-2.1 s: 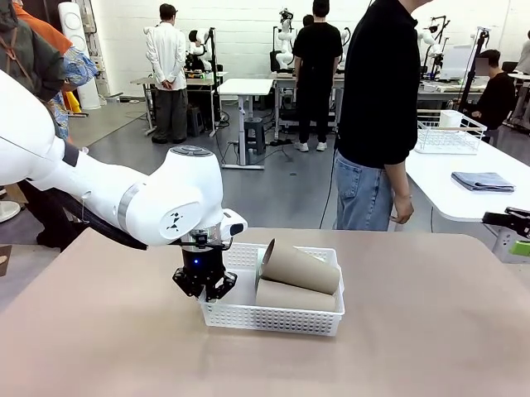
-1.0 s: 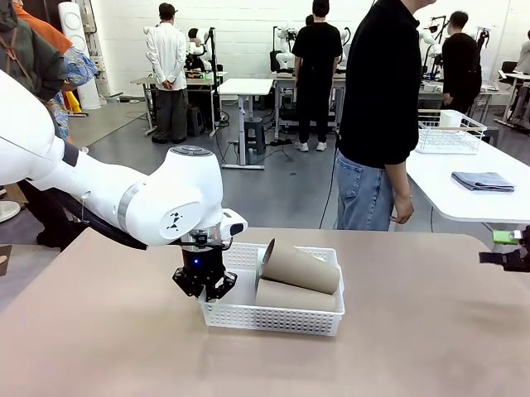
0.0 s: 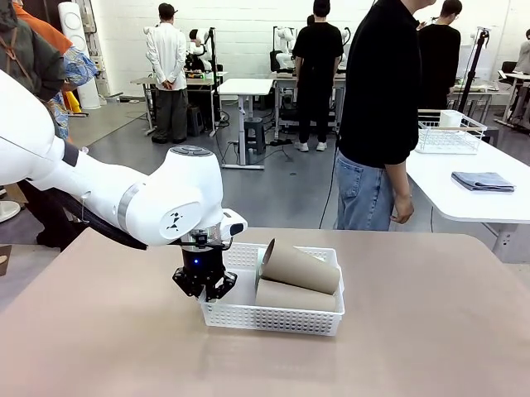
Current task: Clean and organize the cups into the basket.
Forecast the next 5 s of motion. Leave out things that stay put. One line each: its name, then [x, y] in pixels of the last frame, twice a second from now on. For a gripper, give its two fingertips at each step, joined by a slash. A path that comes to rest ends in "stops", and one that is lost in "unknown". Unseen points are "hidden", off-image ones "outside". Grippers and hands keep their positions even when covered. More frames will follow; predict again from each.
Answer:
white plastic basket: [273, 289] [273, 289] [273, 289] [262, 288] [197, 283] [133, 276] [114, 272] stops
brown cup: [299, 267] [299, 267] [299, 267] [289, 267] [224, 263] [160, 255] [142, 249] stops
brown cup: [294, 300] [294, 300] [294, 300] [283, 300] [215, 296] [149, 287] [131, 281] stops
robot's left gripper: [209, 309]/[208, 309] [209, 309]/[208, 309] [209, 309]/[208, 309] [208, 309]/[207, 308] [133, 303]/[131, 303] [63, 304]/[61, 304] [52, 299]/[50, 299] [53, 299]/[51, 299] [59, 297]/[44, 297] [64, 295]/[39, 296] [70, 292]/[30, 294]

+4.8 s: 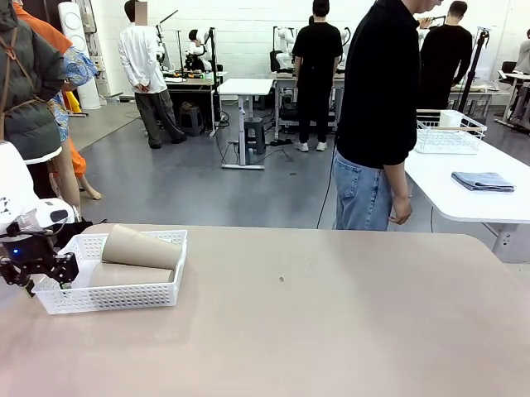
robot's left gripper: [68, 293]/[33, 295] [70, 291]/[30, 293] [57, 268]/[15, 269] [28, 242]/outside [20, 242]/outside [22, 238]/outside outside outside outside outside outside

